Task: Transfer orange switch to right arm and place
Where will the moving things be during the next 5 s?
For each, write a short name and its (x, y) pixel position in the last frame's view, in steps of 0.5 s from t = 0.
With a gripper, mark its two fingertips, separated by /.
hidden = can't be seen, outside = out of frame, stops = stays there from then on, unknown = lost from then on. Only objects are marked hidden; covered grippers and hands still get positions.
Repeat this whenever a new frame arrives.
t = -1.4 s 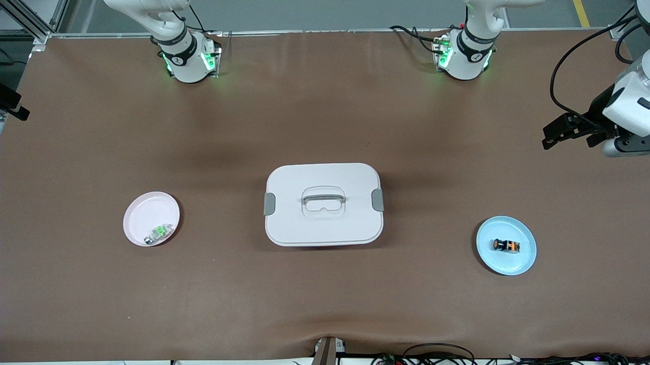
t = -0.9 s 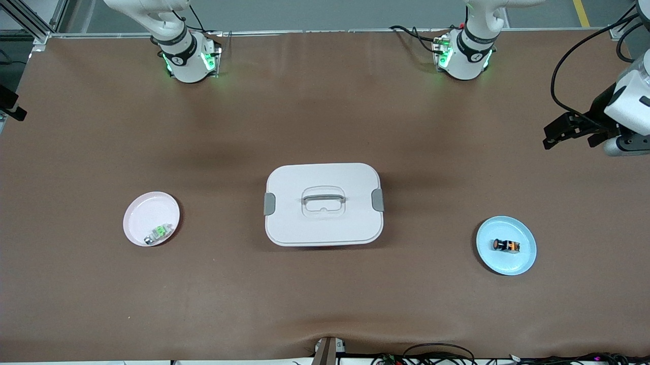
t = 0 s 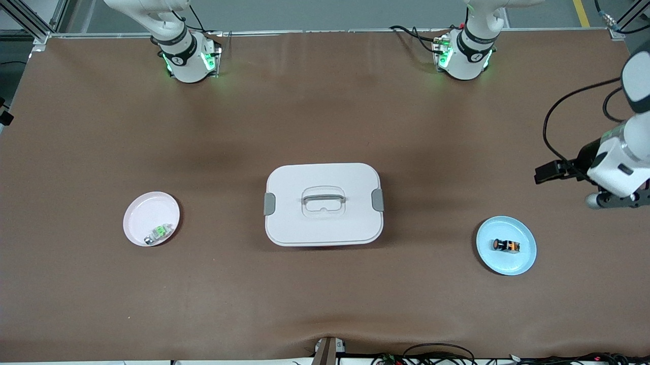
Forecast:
robot's left gripper: (537, 181)/(575, 178) (541, 218)/(578, 219) (525, 229)/(559, 233) (516, 234)/(547, 241) (506, 240)/(536, 244) (500, 250)/(529, 251) (499, 248)/(529, 252) (493, 243)/(522, 248) (495, 241)/(523, 246) (493, 240)/(522, 245) (496, 241)/(517, 245)
robot's right gripper: outside/(8, 122) outside/(6, 121) outside/(10, 122) outside/(7, 121) outside/(11, 121) outside/(28, 121) outside/(35, 116) stops

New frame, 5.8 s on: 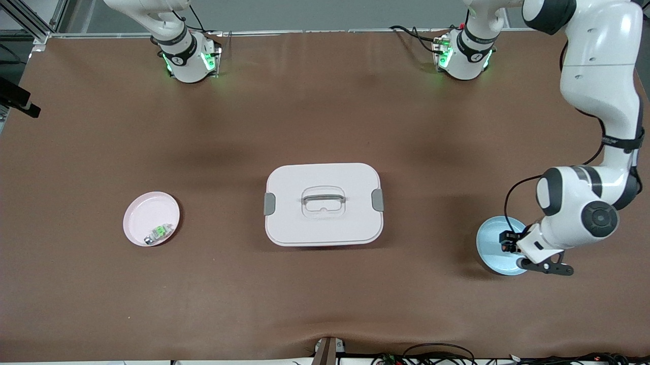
orange and black switch: (513, 245) (520, 244) (528, 243) (523, 237) (482, 217) (442, 196) (386, 168) (329, 133) (291, 107) (280, 99) (277, 98)
robot's left gripper: (504, 243)/(527, 246) (530, 244)/(555, 242) (532, 243)/(552, 233) (523, 240)/(536, 223) (505, 233)/(508, 210) (442, 215)/(438, 188) (387, 185)/(384, 156) (323, 149)/(323, 120) (282, 116)/(284, 90) (275, 111)/(277, 85) (272, 109)/(276, 83)
robot's right gripper: outside/(37, 114) outside/(34, 115) outside/(29, 113) outside/(20, 113) outside/(25, 112) outside/(28, 108) outside/(29, 106) outside/(43, 103) (102, 94)/(133, 87) (134, 96)/(155, 85) (197, 92)/(218, 80)

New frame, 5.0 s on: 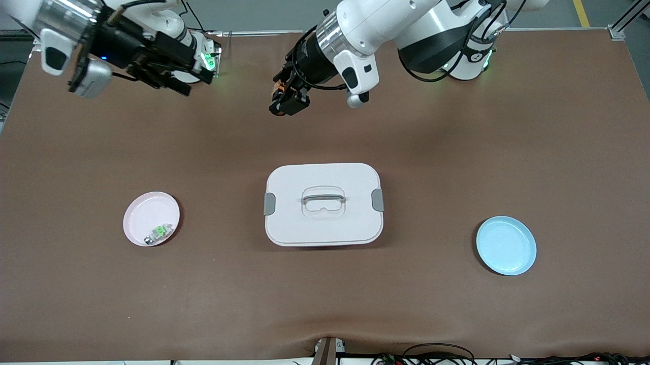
orange and black switch: (277, 98) (274, 101) (274, 105) (275, 107) (275, 108) (275, 108) (276, 109) (276, 110) (249, 112) (178, 127) (146, 140)
robot's left gripper: (273, 109)/(276, 83) (268, 110)/(272, 85) (269, 112)/(272, 87) (270, 114)/(273, 88) (271, 115)/(274, 90) (270, 114)/(273, 89) (270, 114)/(273, 88) (270, 115)/(274, 86) (276, 118)/(279, 83) (326, 149)/(326, 113) (362, 174)/(367, 140)
robot's right gripper: (193, 92)/(214, 80) (230, 94)/(253, 80) (251, 100)/(275, 87) (258, 101)/(282, 88) (264, 101)/(289, 88) (272, 109)/(292, 99) (279, 107)/(291, 101) (279, 107)/(291, 101) (254, 110)/(265, 104) (177, 127)/(189, 118) (116, 143)/(126, 130)

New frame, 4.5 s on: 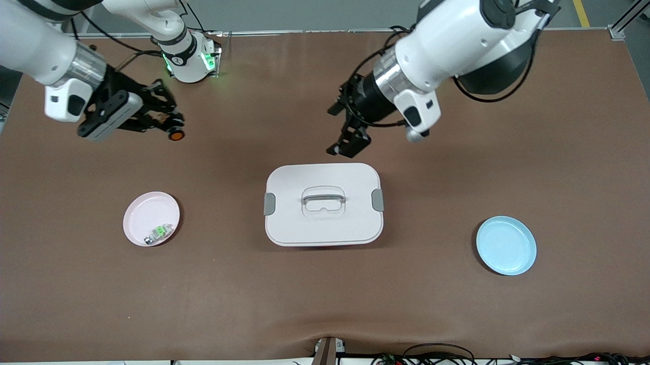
orange and black switch: (173, 128) (144, 141) (123, 158) (126, 186) (131, 204) (140, 212) (148, 211) (155, 210) stops
robot's left gripper: (330, 152)/(330, 115) (364, 175)/(369, 142) (414, 191)/(431, 166) (465, 200)/(494, 191) (496, 207)/(527, 202) (499, 210)/(530, 208) (508, 201)/(540, 200) (510, 199)/(543, 198) (509, 200)/(542, 199) (513, 202)/(547, 201) (503, 203)/(537, 201)
robot's right gripper: (171, 129)/(183, 119) (115, 144)/(125, 131) (124, 164)/(132, 151) (122, 195)/(126, 182) (128, 215)/(132, 203) (136, 220)/(139, 209) (149, 217)/(152, 207) (151, 217)/(154, 206) (149, 222)/(156, 199) (149, 216)/(156, 190) (135, 197)/(146, 169)

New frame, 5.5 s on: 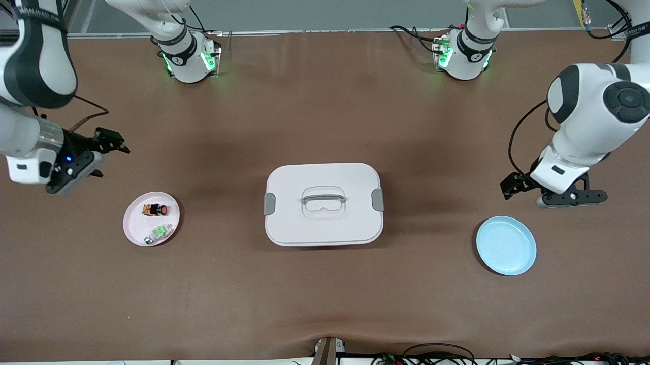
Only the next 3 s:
robot's left gripper: (507, 197)/(541, 195) (525, 182)/(563, 180) (553, 158)/(597, 156) (563, 162)/(605, 158) (558, 162)/(601, 158) (550, 159)/(591, 157) (549, 153)/(591, 154)
robot's right gripper: (102, 173)/(127, 151) (90, 151)/(122, 138) (48, 135)/(86, 135) (22, 135)/(61, 139) (29, 134)/(68, 138) (21, 134)/(65, 137) (23, 133)/(67, 136)

